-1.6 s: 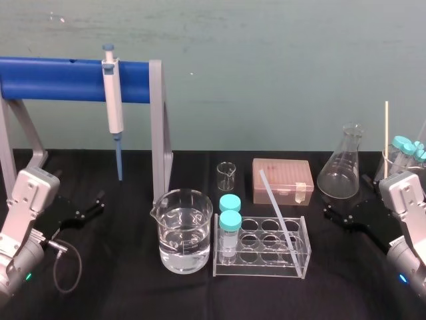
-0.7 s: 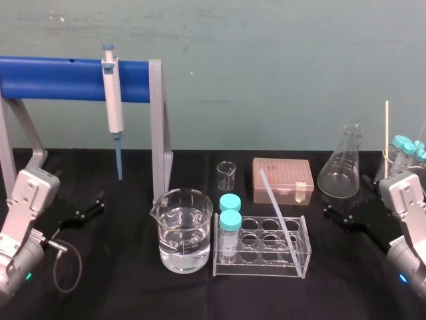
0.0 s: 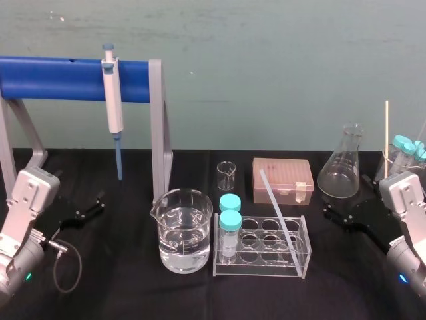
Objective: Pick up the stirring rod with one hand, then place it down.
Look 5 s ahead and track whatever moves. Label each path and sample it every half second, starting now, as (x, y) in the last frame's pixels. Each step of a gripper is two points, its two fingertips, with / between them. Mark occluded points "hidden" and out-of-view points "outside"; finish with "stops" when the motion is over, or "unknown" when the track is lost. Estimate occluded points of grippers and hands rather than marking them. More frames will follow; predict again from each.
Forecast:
translucent white stirring rod: (281, 223) (281, 223) (281, 223) (281, 223) (281, 223) (281, 223) (282, 223) (283, 223) (283, 207) (290, 196) (299, 176)
robot's right gripper: (322, 196)/(359, 178) (324, 191)/(359, 176) (303, 203)/(330, 183) (268, 212)/(290, 187) (251, 209)/(274, 186) (252, 207)/(273, 187) (258, 202)/(268, 192) (264, 198)/(266, 196) (265, 183)/(268, 180) (278, 173)/(281, 170) (289, 158)/(291, 156)

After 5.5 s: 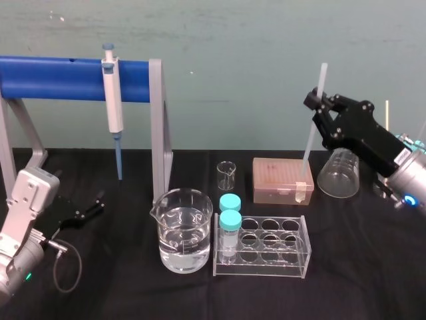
translucent white stirring rod: (314, 119) (314, 118) (314, 116) (313, 115) (313, 114) (313, 114) (312, 116) (310, 123) (308, 144) (306, 180) (301, 193)
robot's right gripper: (306, 94)/(309, 91) (306, 87)/(309, 84) (305, 88)/(308, 86) (305, 90)/(308, 88) (305, 89)/(308, 87) (305, 89)/(308, 87) (304, 90)/(307, 88) (302, 96)/(305, 94) (298, 119)/(301, 116) (295, 161)/(297, 158) (289, 172)/(291, 169)

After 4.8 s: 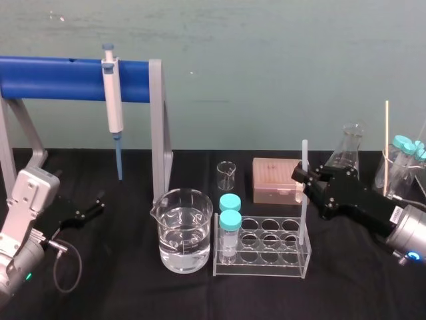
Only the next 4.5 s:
translucent white stirring rod: (304, 192) (297, 195) (294, 204) (292, 213) (288, 219) (283, 222) stops
robot's right gripper: (292, 170)/(294, 167) (286, 172)/(288, 169) (283, 185)/(285, 182) (280, 192)/(282, 190) (279, 196)/(281, 193) (273, 198)/(282, 188) (271, 198)/(291, 177) (312, 185)/(346, 176) (310, 194)/(343, 185) (310, 192)/(345, 183)

